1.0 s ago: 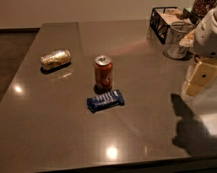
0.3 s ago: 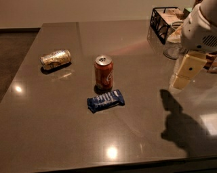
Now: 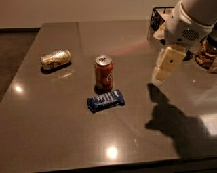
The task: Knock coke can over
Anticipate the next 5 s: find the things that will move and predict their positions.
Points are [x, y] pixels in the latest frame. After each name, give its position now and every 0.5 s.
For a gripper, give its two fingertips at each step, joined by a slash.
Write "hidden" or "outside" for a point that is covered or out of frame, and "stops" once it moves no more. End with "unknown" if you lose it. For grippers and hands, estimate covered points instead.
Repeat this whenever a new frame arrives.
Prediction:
red coke can: [103, 73] [103, 73] [103, 73] [103, 73] [102, 74] [105, 70] [111, 63] [114, 63] stops
robot gripper: [156, 83]/[155, 36] [130, 80]/[135, 38] [105, 83]/[116, 44] [96, 83]/[107, 50] [93, 76]/[99, 60] [95, 71]/[100, 55] [100, 63]/[102, 50] [104, 65]/[104, 52] [105, 68]/[105, 55] [104, 70]/[104, 57] [103, 71]/[103, 57]

